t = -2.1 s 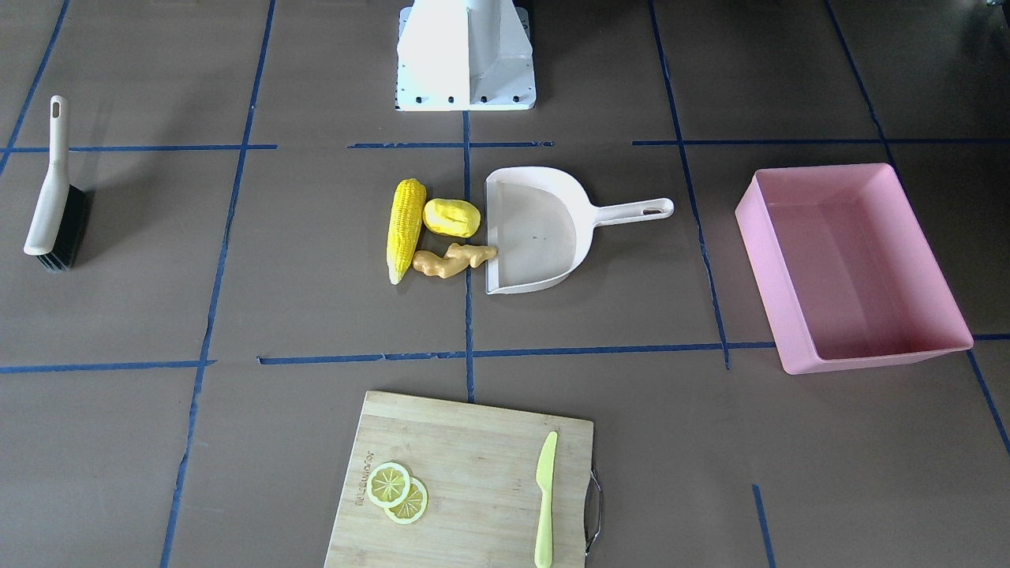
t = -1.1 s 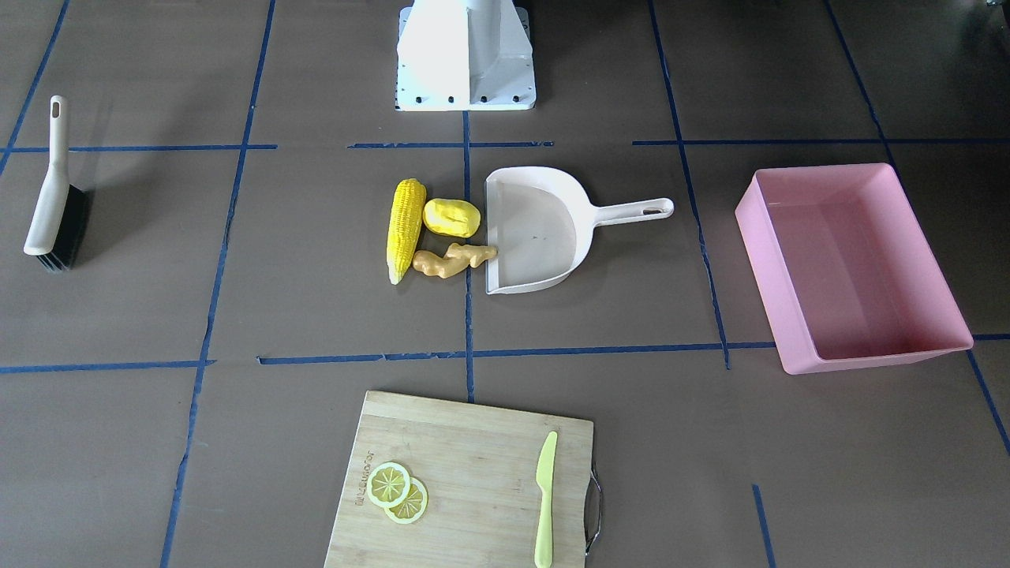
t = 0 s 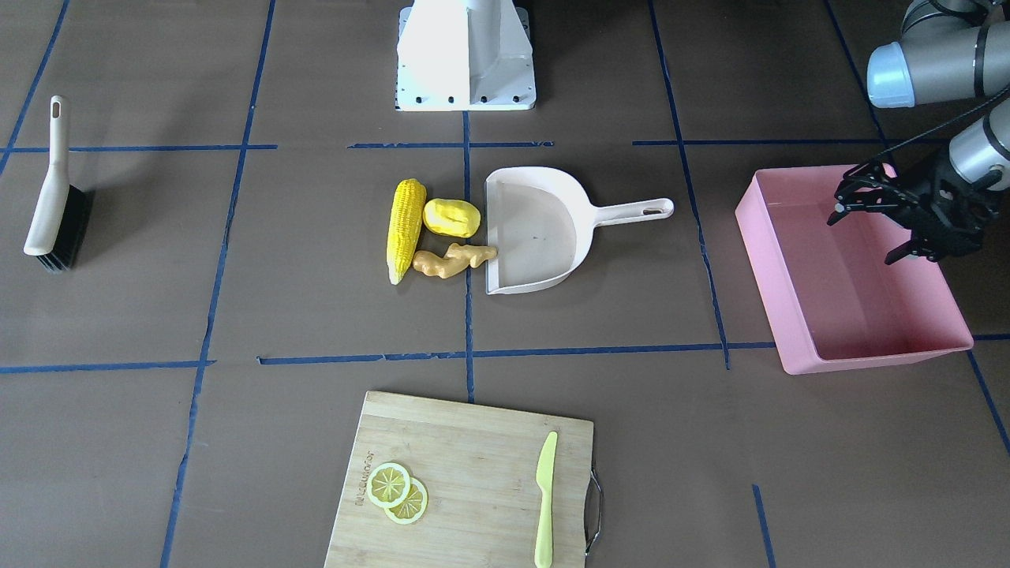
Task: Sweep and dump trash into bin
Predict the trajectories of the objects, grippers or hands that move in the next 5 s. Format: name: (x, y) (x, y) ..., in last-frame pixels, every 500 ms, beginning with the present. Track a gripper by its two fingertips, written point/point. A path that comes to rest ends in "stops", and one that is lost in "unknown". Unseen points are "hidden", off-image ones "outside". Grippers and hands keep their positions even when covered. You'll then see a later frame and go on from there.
white brush with black bristles: (55, 200) (55, 200) (55, 200) (55, 200) (55, 200) (55, 200) (80, 200) (106, 200) (147, 203) (209, 207) (262, 207)
robot's left gripper: (887, 257)/(833, 221) (796, 243)/(753, 197) (742, 232)/(713, 180) (724, 233)/(699, 180) (710, 235)/(686, 183) (703, 237)/(679, 186) (688, 231)/(666, 180) (662, 226)/(645, 176) (644, 237)/(632, 188) (638, 237)/(628, 190) (641, 238)/(632, 199)
robot's right gripper: outside outside (21, 141)/outside (48, 145)/outside (75, 148)/(20, 153) (101, 154)/(49, 159) (99, 155)/(60, 159) (117, 154)/(102, 157) (159, 164)/(144, 168) (222, 168)/(209, 171) (284, 169)/(271, 171)

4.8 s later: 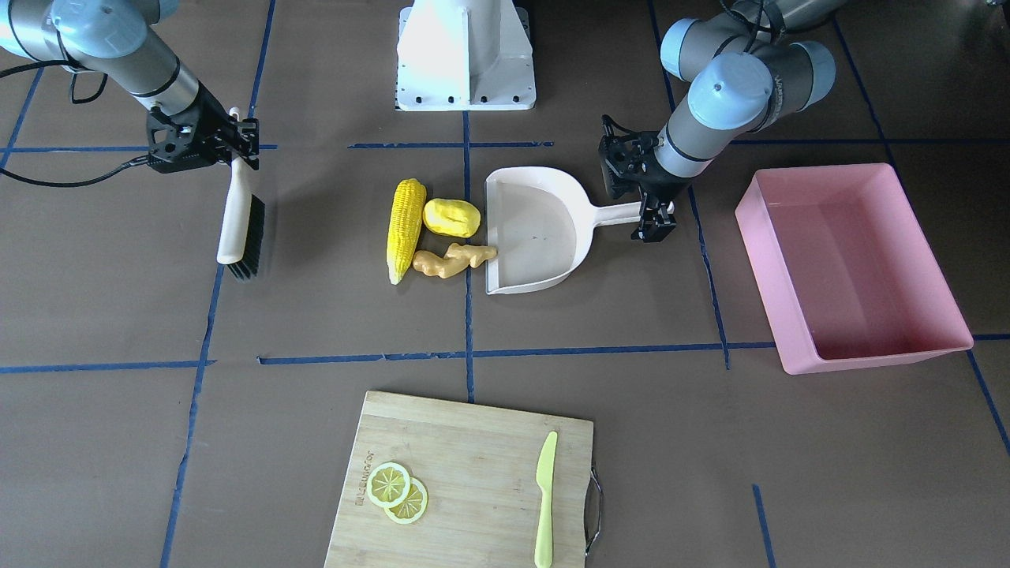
white brush with black bristles: (241, 210) (284, 204) (317, 201) (349, 199) (382, 196) (411, 201) (440, 207) (462, 214) (478, 222) stops
yellow corn cob: (404, 229) (404, 229) (408, 229) (413, 229) (417, 229) (440, 230) (468, 231) (490, 233) (507, 234) stops
yellow potato: (451, 218) (451, 218) (455, 218) (458, 218) (462, 218) (480, 221) (502, 224) (520, 224) (536, 221) stops
tan ginger root: (453, 260) (453, 262) (458, 261) (464, 261) (471, 260) (493, 262) (519, 264) (538, 264) (552, 263) stops
robot's left gripper: (638, 236)/(629, 192) (639, 232)/(634, 211) (642, 230)/(638, 213) (645, 233)/(640, 216) (643, 232)/(638, 216) (642, 232)/(638, 216) (640, 237)/(635, 221) (639, 237)/(634, 221) (639, 237)/(634, 221) (638, 236)/(633, 220) (632, 228)/(626, 212)
robot's right gripper: (262, 168)/(248, 170) (303, 165)/(290, 167) (347, 152)/(333, 154) (365, 146)/(351, 148) (396, 150)/(382, 152) (426, 159)/(412, 161) (454, 163)/(440, 165) (474, 169)/(460, 171) (493, 180)/(478, 182) stops

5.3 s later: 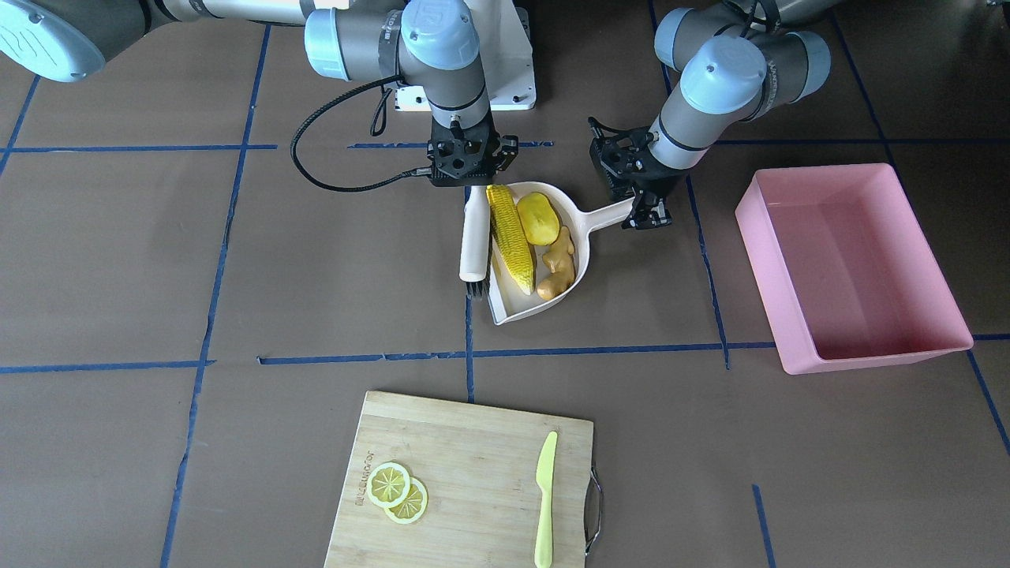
white brush with black bristles: (475, 226) (439, 223) (383, 223) (314, 225) (245, 226) (201, 228) (186, 229) (179, 229) stops
white dustpan: (543, 245) (533, 243) (575, 251) (652, 263) (728, 276) (812, 272) (878, 258) (911, 252) (945, 247) (958, 241) (970, 236)
yellow corn cob: (511, 237) (499, 236) (538, 243) (611, 256) (684, 270) (765, 266) (829, 252) (859, 245) (888, 239) (850, 254) (802, 272)
yellow potato: (538, 218) (529, 218) (569, 224) (641, 234) (713, 244) (792, 239) (856, 226) (888, 222) (921, 218) (865, 216) (798, 213)
tan ginger root: (557, 265) (549, 265) (594, 272) (674, 284) (754, 296) (839, 290) (905, 274) (935, 269) (965, 264) (914, 259) (852, 253)
robot's left gripper: (628, 225)/(622, 209) (622, 227)/(616, 211) (618, 227)/(611, 211) (669, 243)/(658, 226) (791, 249)/(776, 231) (913, 230)/(897, 213) (994, 210)/(976, 194) outside outside outside outside
robot's right gripper: (492, 181)/(477, 181) (472, 180)/(457, 180) (410, 168)/(395, 168) (337, 166)/(322, 165) (281, 178)/(265, 176) (237, 180)/(221, 178) (228, 180)/(211, 178) (217, 179)/(200, 178) stops

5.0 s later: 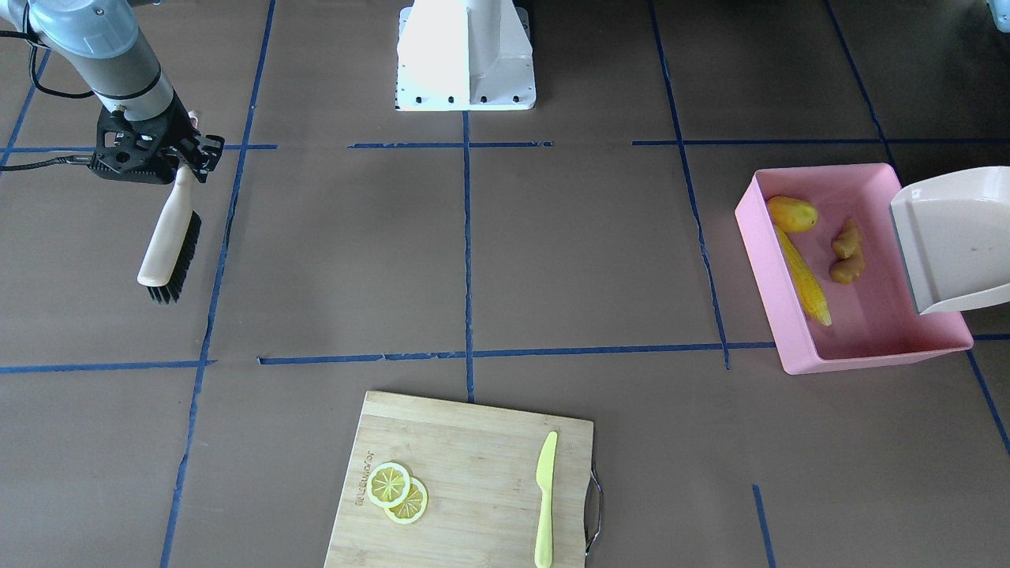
white dustpan: (971, 235) (941, 244) (874, 252) (725, 257) (664, 268) (622, 263) (593, 244) (568, 228) (559, 222) (561, 229) (562, 230)
robot's left gripper: outside outside outside (834, 242)/(826, 222) (750, 247)/(743, 228) (721, 244)/(714, 226) (681, 227)/(676, 209) (656, 216)/(653, 199) (646, 212)/(643, 195) (649, 223)/(643, 197) (653, 227)/(642, 181)

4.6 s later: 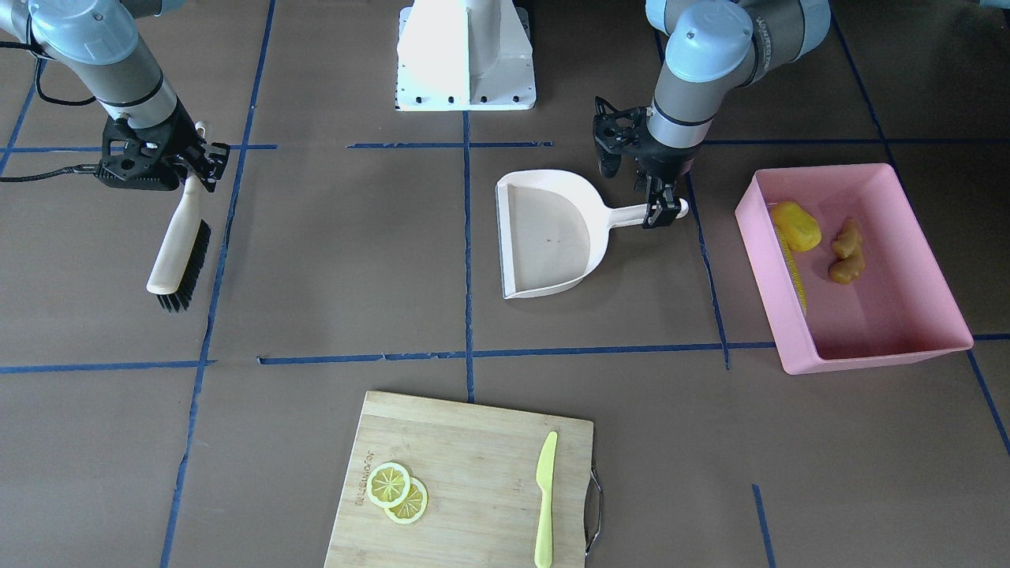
white brush with black bristles: (181, 240) (161, 233) (139, 231) (116, 240) (93, 248) (77, 253) (81, 247) (86, 241) stops
robot's left gripper: (650, 225)/(643, 193) (659, 228)/(646, 182) (721, 233)/(694, 188) (762, 237)/(727, 194) (773, 239)/(735, 197) (776, 240)/(737, 198) (788, 240)/(747, 199) (845, 239)/(792, 200) (920, 252)/(855, 218) outside outside
robot's right gripper: (220, 191)/(204, 190) (209, 189)/(192, 189) (165, 184)/(149, 185) (118, 197)/(101, 198) (106, 201)/(90, 202) (108, 201)/(83, 202) (114, 201)/(60, 203) (68, 201)/(6, 205) outside outside outside

